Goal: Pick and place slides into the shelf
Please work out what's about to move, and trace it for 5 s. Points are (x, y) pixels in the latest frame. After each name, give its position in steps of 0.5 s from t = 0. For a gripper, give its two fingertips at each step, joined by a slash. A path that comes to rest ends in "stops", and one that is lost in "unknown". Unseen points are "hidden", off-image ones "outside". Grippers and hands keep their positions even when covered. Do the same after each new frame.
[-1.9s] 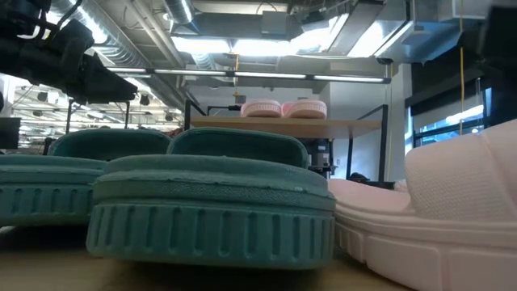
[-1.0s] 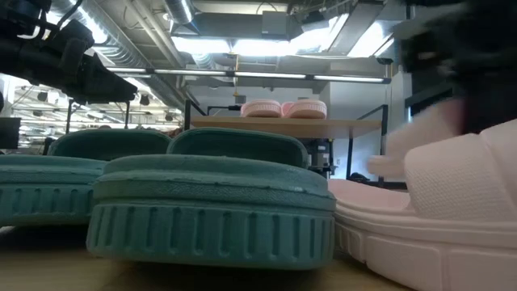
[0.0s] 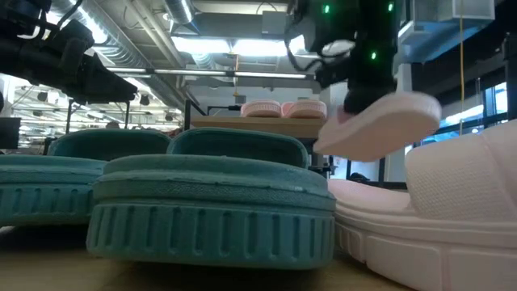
pink slide: (377, 128) (372, 169) (369, 171) (363, 177) stops
robot's right gripper: (366, 136)/(366, 135) (367, 172)/(367, 172) (362, 175)/(364, 171) (359, 178)/(364, 170) (360, 180)/(366, 167) (368, 185)/(373, 171) (369, 185)/(374, 171) (360, 166)/(366, 154) (365, 158)/(369, 148) (373, 138)/(365, 140) (378, 136)/(365, 147)

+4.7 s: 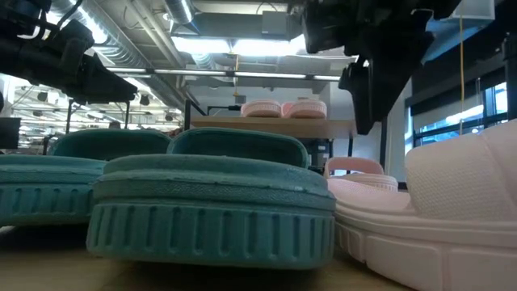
pink slide: (361, 179) (361, 179) (361, 179) (356, 179) (352, 179) (349, 179) (341, 178) (333, 177) stops
robot's right gripper: (375, 121)/(361, 135) (381, 164)/(368, 168) (369, 176)/(360, 174) (390, 210)/(377, 202) (429, 210)/(408, 202) (400, 208)/(385, 199) (370, 203)/(362, 195) (347, 198)/(344, 193) (350, 197)/(347, 191) (363, 157)/(353, 157) (404, 52)/(362, 78)

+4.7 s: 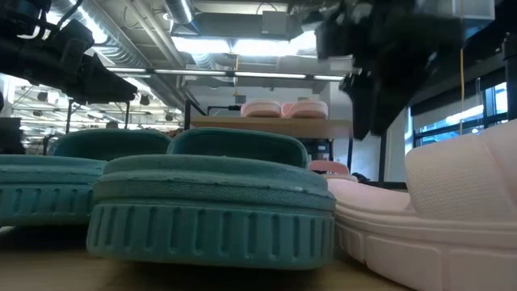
pink slide: (447, 213) (447, 213) (447, 213) (447, 215) (446, 214) (446, 214) (443, 211) (440, 209) (437, 207) (435, 206) (433, 160)
green slide: (213, 202) (213, 202) (213, 202) (213, 201) (212, 200) (212, 204) (208, 203) (204, 203) stops
robot's right gripper: (374, 137)/(357, 141) outside/(361, 24) outside/(479, 15) outside outside outside outside outside/(509, 137) outside/(475, 173) outside/(515, 188) (478, 158)/(478, 158)

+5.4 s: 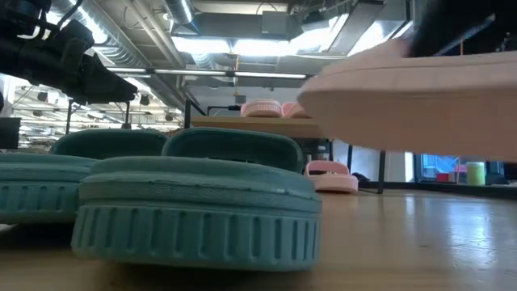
pink slide: (430, 100) (368, 92) (299, 97) (290, 119) (284, 151) (285, 166) (288, 168) (296, 175) stops
robot's right gripper: (411, 65)/(411, 65) (342, 71)/(342, 71) (293, 88)/(293, 88) (290, 105)/(290, 105) (289, 131)/(289, 131) (302, 151)/(302, 151) (303, 152)/(304, 150) (302, 153)/(304, 150) (301, 154)/(304, 151) (298, 154)/(306, 146) (315, 126)/(319, 113)

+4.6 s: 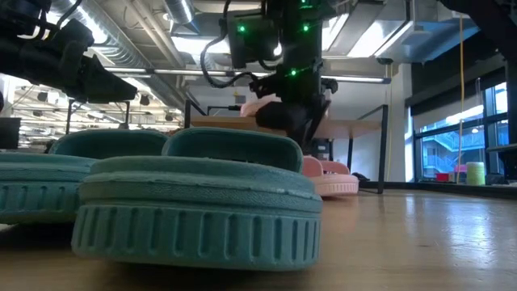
pink slide: (297, 177) (297, 177) (297, 177) (297, 177) (296, 177) (294, 176) (289, 176) stops
robot's right gripper: (297, 152)/(308, 141) (324, 125)/(323, 113) (389, 163)/(363, 148) (353, 177)/(333, 159) (345, 199)/(328, 179) (313, 198)/(307, 180) (297, 191)/(298, 175) (298, 191)/(299, 175) (304, 186)/(305, 169) (295, 112)/(301, 105) (266, 40)/(271, 51)

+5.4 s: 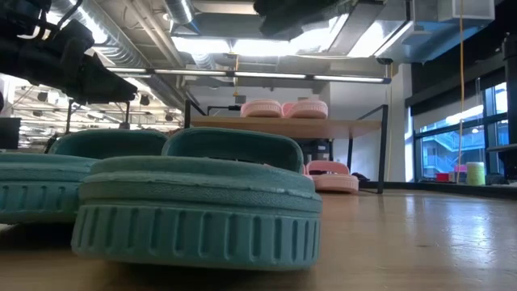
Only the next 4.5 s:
green slide: (201, 203) (201, 203) (210, 187) (256, 187) (273, 167) (280, 141) (285, 127) (271, 133) (250, 142) (242, 158)
robot's right gripper: (257, 7)/(262, 30) (252, 80)/(256, 85) (255, 161)/(257, 144) (248, 175)/(253, 156) (242, 171)/(249, 155) (244, 163)/(244, 161) (255, 122)/(255, 121) (257, 126)/(258, 125) (244, 137)/(245, 136) (241, 155)/(241, 155)

